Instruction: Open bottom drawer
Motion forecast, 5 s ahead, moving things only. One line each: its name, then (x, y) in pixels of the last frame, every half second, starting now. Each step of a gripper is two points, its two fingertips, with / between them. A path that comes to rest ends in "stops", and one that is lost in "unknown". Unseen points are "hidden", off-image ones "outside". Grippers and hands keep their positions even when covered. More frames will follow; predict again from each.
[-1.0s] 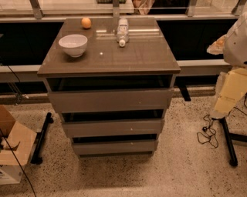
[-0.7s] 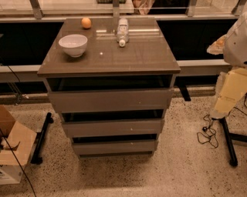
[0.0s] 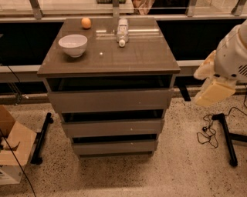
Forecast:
robot gripper with yellow fingers: (196, 102)/(195, 76) (178, 123)/(180, 88) (160, 147)/(168, 102) (146, 159)/(160, 115) (143, 160)/(158, 119) (141, 161)/(156, 124) (139, 162)/(154, 132) (137, 165)/(152, 136) (134, 163)/(149, 135) (132, 160)/(148, 136) (130, 157)/(146, 137)

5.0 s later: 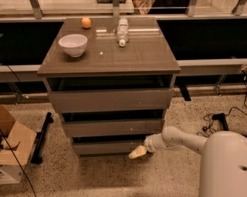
gray drawer: (115, 144) (115, 144) (115, 144) (115, 144) (115, 144) (115, 147) (115, 149) (115, 150) (115, 151) (115, 156) (115, 160)
robot gripper with yellow fingers: (130, 157)/(146, 137) (131, 155)/(146, 138) (130, 152)/(145, 136) (131, 149)/(145, 135) (132, 147)/(146, 135) (134, 147)/(147, 135) (132, 149)/(147, 136) (130, 153)/(146, 137) (132, 162)/(147, 144) (133, 170)/(148, 151) (134, 178)/(149, 157)

